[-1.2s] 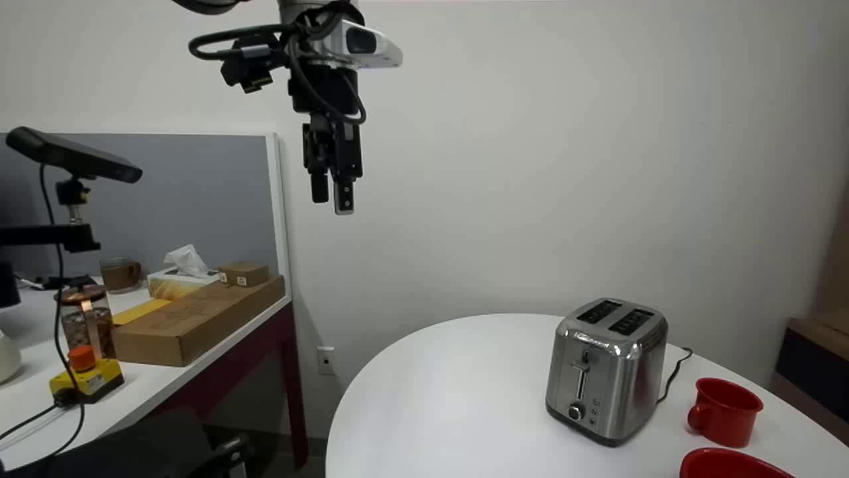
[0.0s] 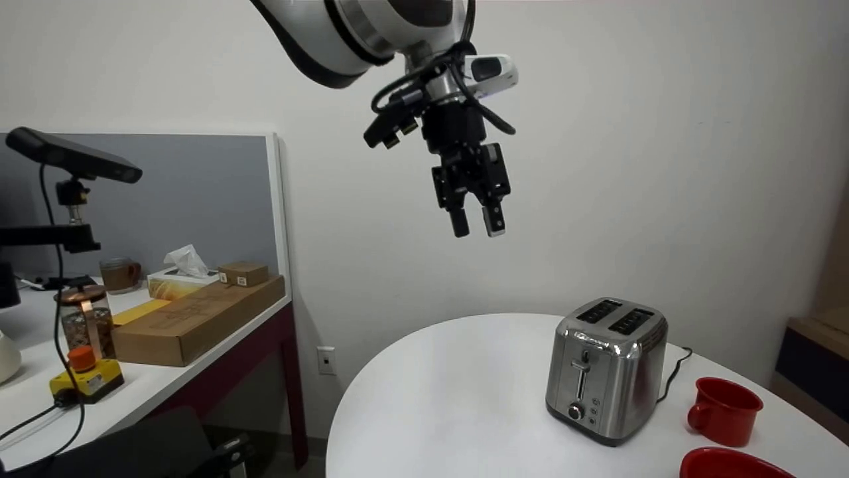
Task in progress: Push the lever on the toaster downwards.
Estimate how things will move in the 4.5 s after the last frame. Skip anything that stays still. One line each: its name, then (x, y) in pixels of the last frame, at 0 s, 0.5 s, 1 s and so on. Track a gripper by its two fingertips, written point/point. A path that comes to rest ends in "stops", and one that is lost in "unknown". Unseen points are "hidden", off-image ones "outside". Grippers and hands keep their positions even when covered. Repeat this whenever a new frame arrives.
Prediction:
toaster lever: (580, 365) (580, 365) (580, 365) (580, 365) (580, 373) (579, 389) stops
gripper: (499, 235)/(467, 236) (538, 298)/(524, 296) (569, 332)/(568, 332) (583, 347)/(582, 347) (583, 364)/(583, 364) (581, 389)/(580, 389) (580, 394)/(579, 394) (552, 382)/(538, 371) (512, 353)/(479, 335) (432, 334)/(398, 315)

